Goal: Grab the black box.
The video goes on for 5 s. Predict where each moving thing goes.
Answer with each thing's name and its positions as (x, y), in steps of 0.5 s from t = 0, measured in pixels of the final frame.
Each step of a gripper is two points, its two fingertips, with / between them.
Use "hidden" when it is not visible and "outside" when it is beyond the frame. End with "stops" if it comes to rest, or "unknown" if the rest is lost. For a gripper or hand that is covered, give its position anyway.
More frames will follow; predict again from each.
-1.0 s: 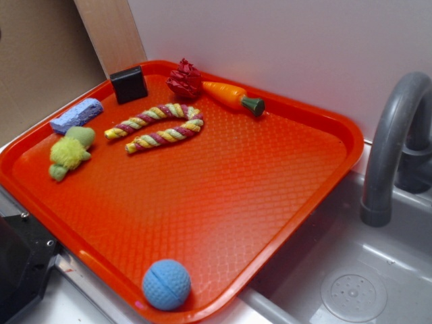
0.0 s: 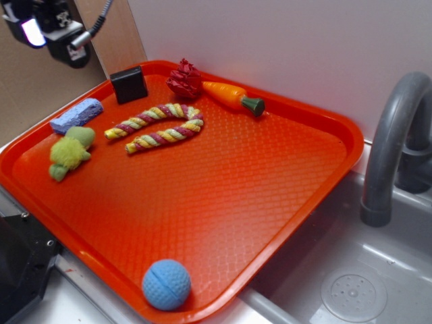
black box: (129, 85) (129, 85) (129, 85) (129, 85) (129, 85) (129, 85) (129, 85) (128, 83) (128, 79) (104, 31) (87, 21)
robot's right gripper: (39, 44)/(73, 58) (44, 36)/(74, 47) (57, 31)/(85, 41) (84, 37)/(110, 48) (107, 46)/(115, 65) (118, 58)/(120, 77) (121, 62)/(124, 82) (125, 79)/(129, 98) (126, 77)/(129, 92) (99, 29)/(106, 42) (76, 9)/(95, 21)

